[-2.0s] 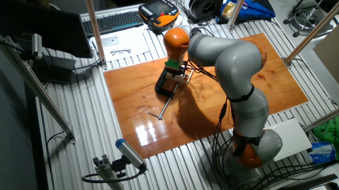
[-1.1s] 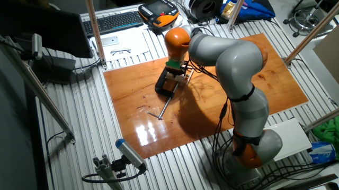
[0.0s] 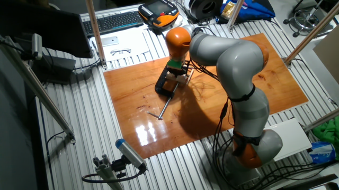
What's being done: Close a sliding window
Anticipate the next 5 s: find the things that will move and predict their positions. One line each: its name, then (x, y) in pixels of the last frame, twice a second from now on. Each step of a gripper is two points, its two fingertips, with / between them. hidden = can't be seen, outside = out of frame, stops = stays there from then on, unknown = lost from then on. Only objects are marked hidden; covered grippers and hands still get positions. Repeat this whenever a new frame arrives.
gripper: (176, 76)/(176, 76) (176, 76)/(176, 76) (177, 76)/(177, 76) (177, 76)/(177, 76) (177, 76)/(177, 76) (177, 76)/(177, 76) (178, 72)/(178, 72) (181, 70)/(181, 70) stops

